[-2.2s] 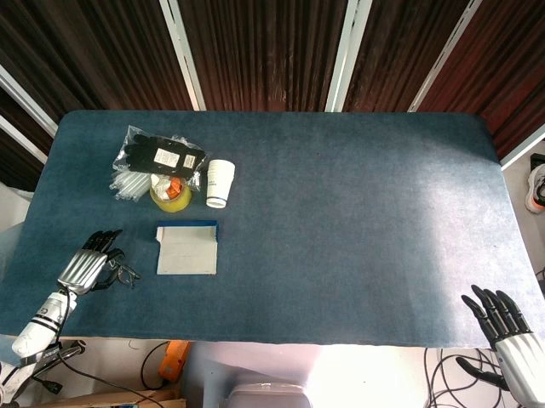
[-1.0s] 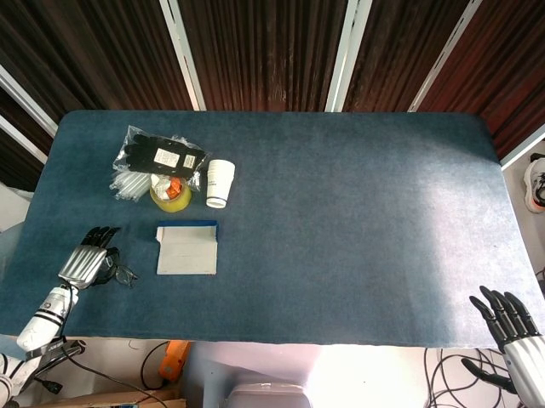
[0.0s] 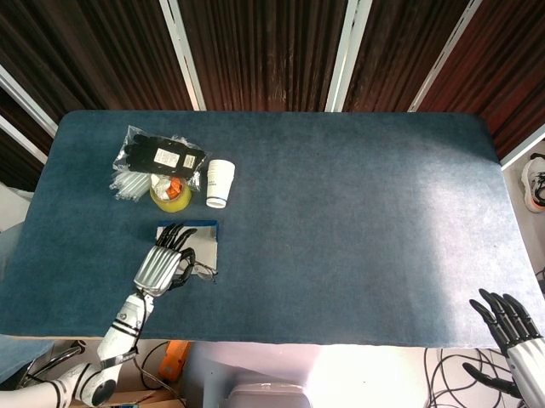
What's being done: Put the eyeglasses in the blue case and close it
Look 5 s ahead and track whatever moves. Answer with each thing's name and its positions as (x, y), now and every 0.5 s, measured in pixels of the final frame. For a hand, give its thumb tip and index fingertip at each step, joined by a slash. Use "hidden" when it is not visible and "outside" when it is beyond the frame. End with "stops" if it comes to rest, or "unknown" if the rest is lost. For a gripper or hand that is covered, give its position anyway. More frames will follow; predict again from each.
thin-framed eyeglasses: (198, 268) (210, 249) (198, 240) (192, 235) (189, 232) stops
left robot hand: (192, 264)/(192, 261) (204, 247)/(204, 242) (192, 237)/(192, 233) (186, 232)/(186, 228) (183, 232)/(183, 226) (187, 241)/(189, 212) (183, 274)/(194, 240) (175, 283)/(190, 252) (173, 281)/(187, 253) (173, 276)/(185, 253) (176, 267)/(185, 251)
right robot hand: (463, 365)/(470, 300) (468, 363)/(479, 298) (474, 362)/(487, 297) (475, 363)/(489, 298) (476, 364)/(490, 298) (475, 365)/(488, 299) (473, 367)/(485, 303) (475, 368)/(488, 303) (475, 368)/(489, 303) (476, 368)/(490, 303) (478, 368)/(493, 303)

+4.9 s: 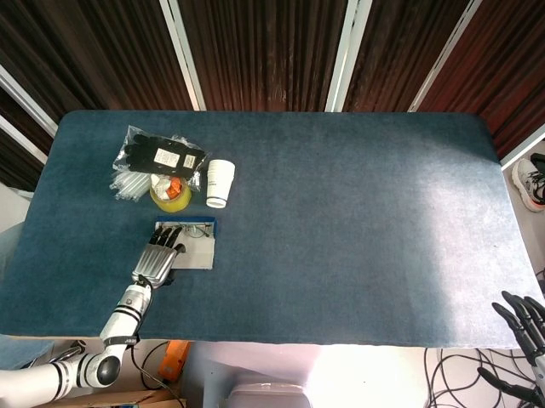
thin-framed eyeglasses: (186, 229) (190, 234) (197, 235) hidden hidden hidden hidden hidden hidden hidden hidden
blue glasses case: (185, 242) (189, 239) (196, 237) (199, 234) (201, 233) (202, 234) (205, 234) stops
left robot hand: (174, 271)/(185, 251) (184, 257)/(187, 251) (189, 248)/(190, 242) (189, 237)/(189, 230) (190, 232)/(192, 225) (195, 231)/(196, 222) (201, 228)/(202, 219) (206, 226)/(205, 212) (214, 223)/(208, 185) (219, 234)/(217, 195) (150, 291)/(152, 249)
right robot hand: (478, 368)/(492, 303) (480, 369)/(496, 303) (481, 368)/(497, 303) (481, 367)/(497, 302) (482, 365)/(499, 300) (484, 363)/(503, 298) (486, 361)/(506, 296) (486, 361)/(506, 296) (486, 361)/(504, 296) (483, 361)/(499, 296) (469, 359)/(479, 294)

